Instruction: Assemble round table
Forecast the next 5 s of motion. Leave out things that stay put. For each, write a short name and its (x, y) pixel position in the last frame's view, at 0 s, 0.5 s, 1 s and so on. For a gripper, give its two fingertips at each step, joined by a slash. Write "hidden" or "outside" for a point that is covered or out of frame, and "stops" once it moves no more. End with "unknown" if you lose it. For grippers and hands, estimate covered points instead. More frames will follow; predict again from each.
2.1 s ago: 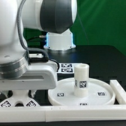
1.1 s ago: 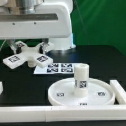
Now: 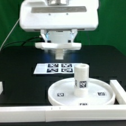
white cross-shaped table base: (59, 48) (77, 47) (81, 50) (82, 55) (81, 60) (80, 60) (81, 61) (81, 62) stops
gripper: (50, 47)/(67, 47) (73, 45)/(89, 44) (75, 50)/(91, 50) (74, 55)/(90, 55) (73, 60)/(88, 60) (73, 60)/(88, 60) (75, 62)/(89, 63) (76, 62)/(87, 62) (76, 52)/(96, 51) (75, 52)/(98, 50) (69, 57)/(89, 54)

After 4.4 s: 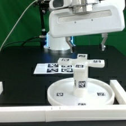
white cross-shaped table base: (81, 62) (81, 62) (81, 62) (81, 62) (81, 62) (81, 62) (81, 62) (81, 62) (77, 62) (73, 63) (72, 63)
white round tabletop: (81, 93) (81, 93) (81, 93) (81, 93) (81, 93) (81, 93) (81, 93) (81, 93) (78, 94) (73, 94) (71, 94)
white cylindrical table leg: (81, 80) (81, 80) (81, 80) (81, 80) (80, 80) (80, 80) (80, 80) (80, 80) (78, 81) (72, 81) (71, 81)
gripper: (76, 52)/(99, 50) (69, 57)/(90, 54) (71, 61)/(92, 58) (72, 60)/(92, 58) (71, 57)/(92, 54) (70, 58)/(88, 55) (74, 60)/(92, 57) (69, 63)/(87, 60) (70, 63)/(85, 60) (78, 61)/(78, 61) (78, 61)/(78, 61)

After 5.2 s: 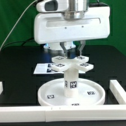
white cross-shaped table base: (72, 63) (72, 63) (72, 63) (71, 63) (72, 63) (74, 63) (76, 63) stops
white round tabletop: (71, 94) (71, 94) (71, 94) (71, 94) (72, 94) (75, 94) (76, 94) stops
white cylindrical table leg: (71, 81) (71, 81) (71, 81) (71, 81) (72, 81) (75, 81) (76, 81) stops
gripper: (72, 57)/(76, 57) (62, 59)/(83, 57) (59, 62)/(82, 60) (59, 65)/(81, 63) (62, 64)/(78, 63) (69, 63)/(82, 65) (72, 63)/(80, 65) (72, 55)/(85, 58) (67, 54)/(89, 54) (65, 57)/(88, 54) (64, 62)/(87, 59)

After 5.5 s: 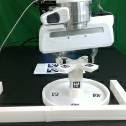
white cross-shaped table base: (77, 64) (78, 64) (80, 64) (82, 64) stops
white round tabletop: (76, 94) (77, 94) (80, 94) (82, 94) stops
white cylindrical table leg: (76, 81) (77, 81) (80, 81) (82, 81) stops
gripper: (66, 66)/(88, 63) (70, 65)/(85, 64) (74, 64)/(87, 65) (78, 63)/(87, 66) (77, 60)/(91, 64) (74, 57)/(95, 58) (73, 58)/(96, 56) (69, 63)/(89, 58) (73, 67)/(94, 63) (75, 66)/(90, 64) (76, 64)/(91, 65)

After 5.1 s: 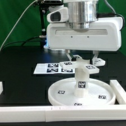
gripper: (76, 64)/(90, 65) (78, 64)/(87, 66) (78, 62)/(87, 66) (74, 50)/(92, 50) (71, 53)/(93, 51) (70, 59)/(93, 57) (73, 61)/(95, 58) (72, 64)/(95, 61) (71, 67)/(93, 65) (74, 67)/(90, 65) (75, 66)/(91, 67)

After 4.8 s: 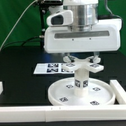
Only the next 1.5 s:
gripper: (75, 66)/(90, 66) (76, 65)/(90, 68) (77, 65)/(86, 68) (77, 56)/(90, 59)

